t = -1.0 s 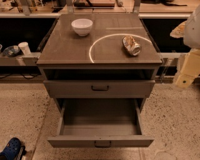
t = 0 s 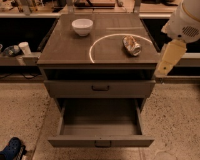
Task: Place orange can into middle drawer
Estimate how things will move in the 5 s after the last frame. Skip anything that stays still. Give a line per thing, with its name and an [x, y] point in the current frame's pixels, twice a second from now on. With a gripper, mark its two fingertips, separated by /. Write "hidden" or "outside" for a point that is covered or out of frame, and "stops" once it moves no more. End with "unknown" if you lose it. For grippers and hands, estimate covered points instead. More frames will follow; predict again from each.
orange can: [132, 45] [132, 45] [132, 45] [131, 45] [130, 46] [129, 49] [130, 50] [127, 48] [129, 45] [131, 60] [125, 67]
robot gripper: [159, 75]/[162, 31] [139, 62]/[148, 31] [119, 49]/[133, 32] [112, 49]/[132, 35] [110, 51]/[131, 39] [115, 51]/[128, 43] [116, 52]/[127, 44] [112, 50]/[119, 40] [112, 48]/[115, 34] [116, 64]/[117, 49] [112, 70]/[113, 55]

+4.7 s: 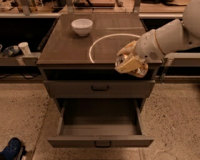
orange can: [132, 66] [121, 68] [111, 71] [104, 73] [107, 81] [113, 98] [112, 106] [108, 110] [107, 116] [106, 121] [106, 121]
robot gripper: [117, 70]/[118, 54] [110, 71]/[111, 56] [102, 72]/[105, 58] [97, 73]/[100, 60] [100, 82]/[102, 68] [108, 100]/[108, 87] [107, 109]/[107, 96] [103, 113]/[103, 101] [101, 119]/[101, 108] [100, 124]/[101, 112] [100, 124]/[101, 112]

